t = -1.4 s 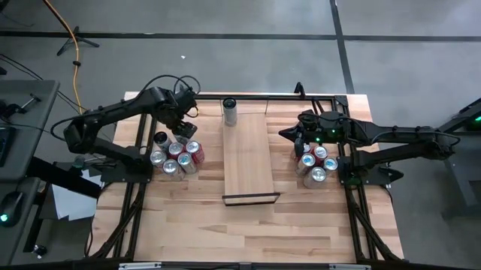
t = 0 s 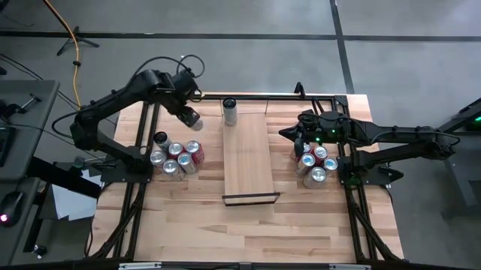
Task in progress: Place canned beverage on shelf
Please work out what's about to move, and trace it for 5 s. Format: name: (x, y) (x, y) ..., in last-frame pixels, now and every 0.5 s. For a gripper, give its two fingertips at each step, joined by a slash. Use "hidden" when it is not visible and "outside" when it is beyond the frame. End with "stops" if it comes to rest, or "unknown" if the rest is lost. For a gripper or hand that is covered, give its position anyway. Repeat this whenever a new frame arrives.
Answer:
slim silver can with black top: (192, 120) (208, 128) (224, 137) (233, 142) (233, 142) (233, 142) (233, 142) (233, 142) (233, 142) (236, 138) (242, 130)
robot's left gripper: (184, 111)/(190, 117) (221, 123)/(225, 131) (228, 130)/(231, 139) (230, 130)/(233, 141) (234, 128)/(237, 139) (234, 118)/(238, 127) (220, 115)/(220, 116) (217, 153)/(217, 153) (228, 153)/(228, 153) (228, 141)/(228, 141) (235, 129)/(235, 129)

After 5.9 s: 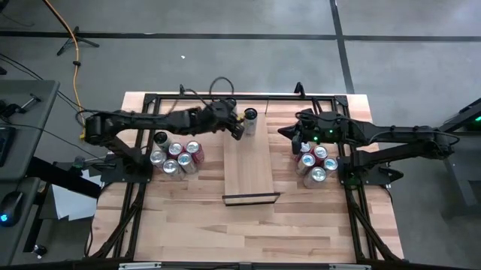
slim silver can with black top: (250, 122) (250, 122) (250, 122) (250, 122) (246, 118) (246, 115) stops
robot's left gripper: (241, 118)/(241, 118) (204, 93)/(204, 93) (199, 92)/(199, 92) (199, 87)/(199, 87) stops
robot's right gripper: (278, 131)/(278, 131) (259, 138)/(259, 138) (255, 135)/(255, 135) (255, 130)/(255, 130) (243, 128)/(243, 128) (242, 121)/(242, 121) (251, 123)/(251, 123) (258, 112)/(258, 112) (254, 114)/(254, 114) (250, 120)/(250, 120) (244, 130)/(244, 130)

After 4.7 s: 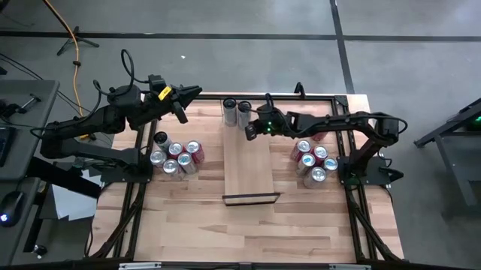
robot's left gripper: (200, 87)/(200, 87) (200, 87)/(200, 87) (199, 87)/(199, 87) (199, 89)/(199, 89) (203, 102)/(203, 102) (210, 114)/(210, 114) (210, 113)/(210, 114) (209, 113)/(211, 119) (203, 113)/(208, 126) (164, 127)/(178, 135) (153, 133)/(168, 139)
robot's right gripper: (249, 124)/(249, 124) (244, 130)/(244, 130) (245, 122)/(245, 122) (249, 125)/(249, 125) (278, 118)/(278, 118) (284, 114)/(284, 114) (284, 115)/(284, 115) stops

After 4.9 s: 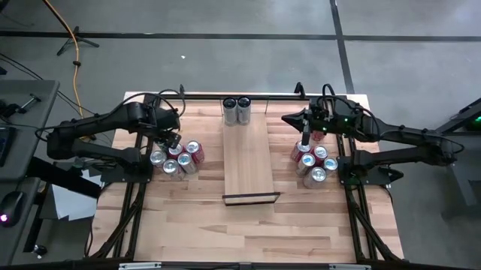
slim silver can with black top: (165, 145) (165, 145) (165, 145) (181, 137) (197, 130) (213, 122) (232, 140) (233, 142) stops
robot's left gripper: (155, 133)/(169, 139) (154, 135)/(168, 141) (156, 138)/(167, 142) (158, 136)/(166, 139) (164, 117)/(172, 120) (201, 113)/(207, 119) (225, 129)/(228, 137) (228, 133)/(232, 142) (231, 132)/(234, 143) (230, 128)/(234, 141) (215, 109)/(221, 119)

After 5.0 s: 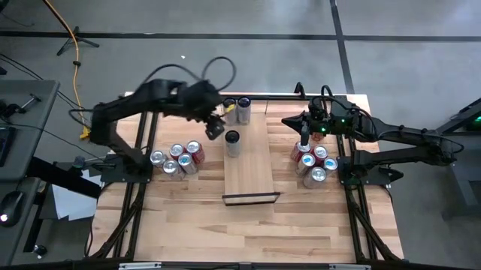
robot's left gripper: (215, 109)/(221, 119) (214, 137)/(214, 137) (223, 154)/(223, 154) (225, 153)/(225, 153) (225, 145)/(225, 145) (228, 139)/(228, 139) (225, 134)/(225, 134) (217, 142)/(217, 142) (216, 147)/(216, 147) (223, 149)/(223, 149) (231, 152)/(231, 152)

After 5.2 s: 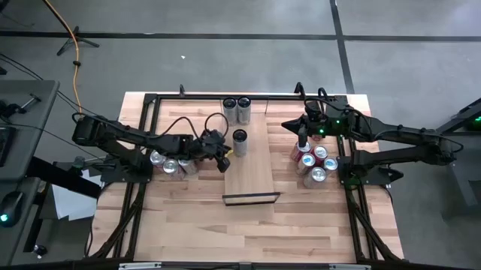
slim silver can with black top: (240, 143) (243, 138) (247, 136) (250, 133) (253, 131) (253, 131) (253, 131) (255, 127) (257, 119) (258, 113) (258, 112)
robot's left gripper: (232, 149)/(232, 149) (236, 138)/(236, 138) (242, 129)/(242, 129) (231, 113)/(231, 113) (201, 92)/(201, 92) stops
robot's right gripper: (282, 124)/(282, 124) (282, 124)/(282, 124) (282, 122)/(282, 122) (274, 130)/(274, 130) (253, 150)/(253, 150) (251, 143)/(251, 143) (245, 143)/(245, 143) (251, 135)/(251, 135) (253, 126)/(253, 126) (254, 121)/(254, 121) (253, 119)/(253, 119)

